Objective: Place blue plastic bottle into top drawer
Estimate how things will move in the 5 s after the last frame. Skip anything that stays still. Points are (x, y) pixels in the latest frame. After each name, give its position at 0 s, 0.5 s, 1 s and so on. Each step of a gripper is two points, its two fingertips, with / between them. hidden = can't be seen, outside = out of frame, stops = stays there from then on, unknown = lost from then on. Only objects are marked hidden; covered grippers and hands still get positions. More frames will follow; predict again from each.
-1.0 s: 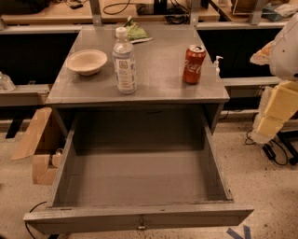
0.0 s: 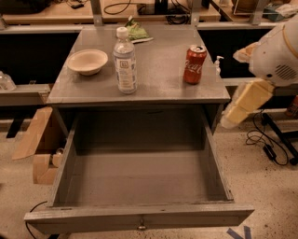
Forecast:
robot gripper with yellow fingers: (226, 123)/(236, 56) (190, 112)/(208, 57) (165, 97)/(193, 49) (155, 89)/(188, 44) (146, 87)/(178, 45) (133, 84)/(164, 47) (122, 83)/(152, 49) (115, 74)/(139, 47) (111, 62)/(128, 47) (111, 62)/(123, 49) (107, 66)/(119, 51)

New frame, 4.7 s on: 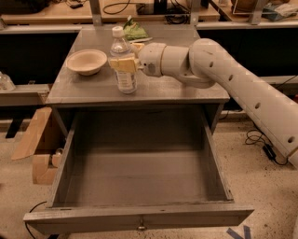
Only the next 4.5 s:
clear plastic water bottle: (123, 62) (119, 67) (114, 71) (111, 81) (109, 102) (108, 124) (112, 135) (119, 140) (126, 146) (126, 146)
robot gripper with yellow fingers: (111, 62)/(122, 49) (105, 68)/(118, 52) (99, 73)/(114, 56) (95, 84)/(110, 65) (95, 106)/(108, 88) (95, 128)/(107, 110) (100, 138)/(111, 121) (107, 142)/(118, 127) (115, 147)/(125, 133) (115, 147)/(125, 133)

